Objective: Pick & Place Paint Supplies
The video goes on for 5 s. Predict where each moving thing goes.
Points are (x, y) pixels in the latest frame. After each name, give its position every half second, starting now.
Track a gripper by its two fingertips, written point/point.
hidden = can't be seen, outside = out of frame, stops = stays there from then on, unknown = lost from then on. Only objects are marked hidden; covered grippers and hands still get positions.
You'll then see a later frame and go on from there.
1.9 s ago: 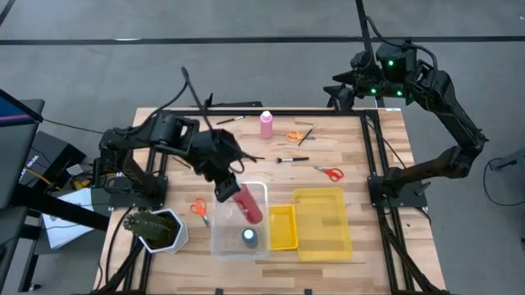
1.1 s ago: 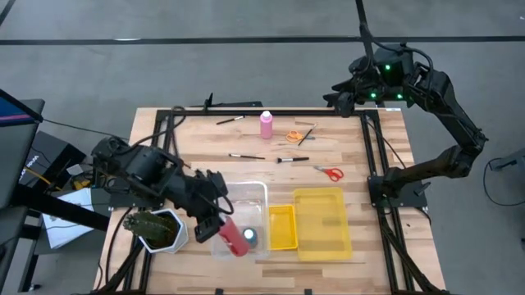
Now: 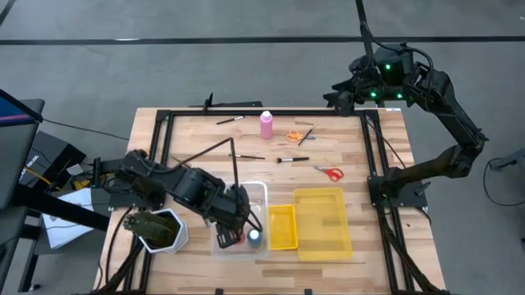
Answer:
robot's left gripper: (231, 215)/(234, 222) (228, 215)/(230, 222) (234, 224)/(236, 231) (236, 226)/(238, 233) (233, 222)/(237, 237) (230, 193)/(236, 208) (221, 120)/(229, 132) (222, 102)/(226, 112) (203, 148)/(201, 156) (195, 166)/(193, 173) (193, 168)/(192, 175)
robot's right gripper: (324, 97)/(332, 88) (324, 97)/(332, 88) (324, 97)/(332, 88) (324, 97)/(332, 88) (324, 97)/(332, 88) (323, 96)/(331, 87) (325, 86)/(334, 77) (326, 84)/(335, 76) (319, 90)/(328, 82) stops

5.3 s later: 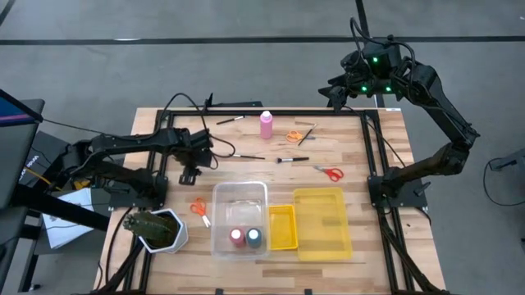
long thin-handled flat paintbrush: (187, 166) (187, 166) hidden hidden (184, 170) (187, 167) (201, 156) (225, 136) (257, 120) (273, 123) (273, 125)
robot's left gripper: (200, 165)/(199, 172) (197, 168)/(196, 175) (198, 170)/(196, 177) (198, 171)/(196, 178) (199, 172)/(199, 173) (204, 164)/(204, 164) (213, 156)/(213, 156) (237, 125)/(237, 125) (256, 100)/(256, 100) (266, 110)/(266, 110) (267, 113)/(267, 113)
robot's right gripper: (319, 91)/(328, 83) (319, 91)/(328, 83) (319, 91)/(328, 83) (320, 93)/(329, 85) (321, 95)/(330, 87) (321, 95)/(330, 87) (321, 95)/(330, 87) (321, 95)/(330, 87) (315, 97)/(323, 88) (300, 110)/(306, 100) (279, 137)/(282, 126)

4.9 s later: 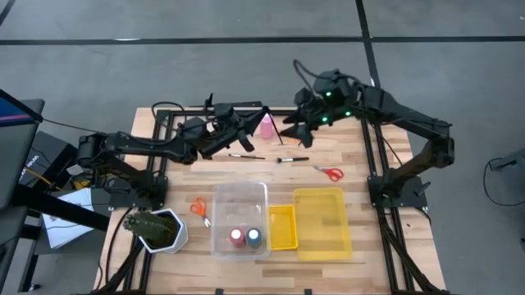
long thin-handled flat paintbrush: (273, 125) (275, 129) (274, 126) (274, 126) (274, 126) (287, 129) (308, 135) (326, 170) (331, 204) (322, 224) (319, 224)
robot's left gripper: (266, 111)/(266, 111) (267, 116)/(267, 116) (264, 114)/(264, 114) (263, 112)/(263, 112) (263, 112)/(263, 112) (261, 110)/(261, 111) (241, 109)/(244, 111) (236, 106)/(238, 108) (236, 106)/(238, 108) (236, 108)/(238, 110) (238, 110)/(240, 112)
robot's right gripper: (280, 135)/(283, 124) (275, 133)/(278, 122) (273, 133)/(276, 121) (272, 132)/(273, 123) (273, 130)/(273, 130) (274, 127)/(274, 126) (307, 134)/(307, 134) (326, 172)/(326, 172) (329, 203)/(329, 203) (320, 223)/(321, 223) (318, 223)/(318, 223)

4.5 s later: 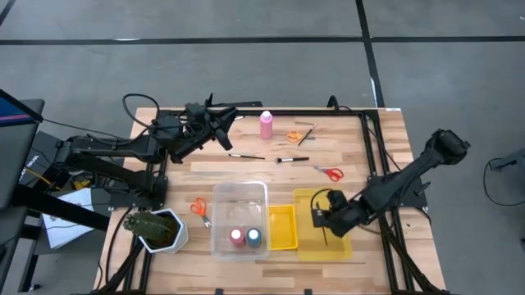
robot's right gripper: (320, 223)/(321, 223) (318, 223)/(318, 223) (316, 225)/(319, 225) (314, 220)/(317, 220) (310, 175)/(312, 175) (326, 142)/(327, 141) (319, 147)/(320, 145) (304, 160)/(306, 150) (293, 167)/(292, 157) (290, 165)/(289, 155) (291, 163)/(290, 153)

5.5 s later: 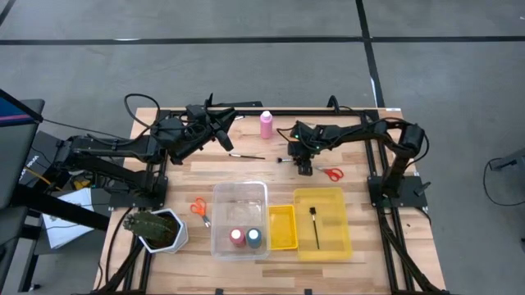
thick black and silver brush: (293, 160) (294, 161) (302, 160) (309, 180) (315, 203) (322, 225) (322, 227) stops
robot's right gripper: (296, 164)/(296, 157) (296, 164)/(296, 163) (303, 164)/(304, 162) (323, 183)/(324, 182) (327, 212)/(328, 212) (323, 227)/(324, 227) (321, 230)/(322, 230) (323, 230)/(326, 229) (323, 225)/(327, 224) (332, 190)/(335, 189) (342, 157)/(346, 156)

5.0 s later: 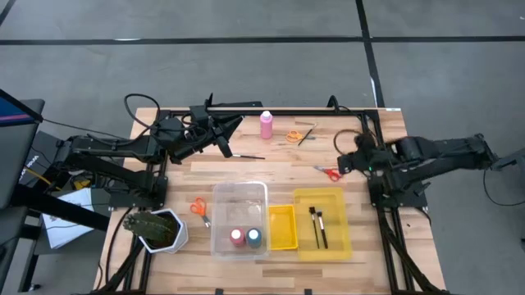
robot's right gripper: (342, 158)/(345, 157) (339, 159)/(342, 157) (338, 162)/(340, 159) (335, 165)/(336, 162) (334, 167)/(335, 163) (332, 168)/(333, 165) (332, 166)/(332, 166) (332, 166)/(334, 165) (329, 173)/(333, 168) (328, 172)/(331, 168) (328, 169)/(330, 165)

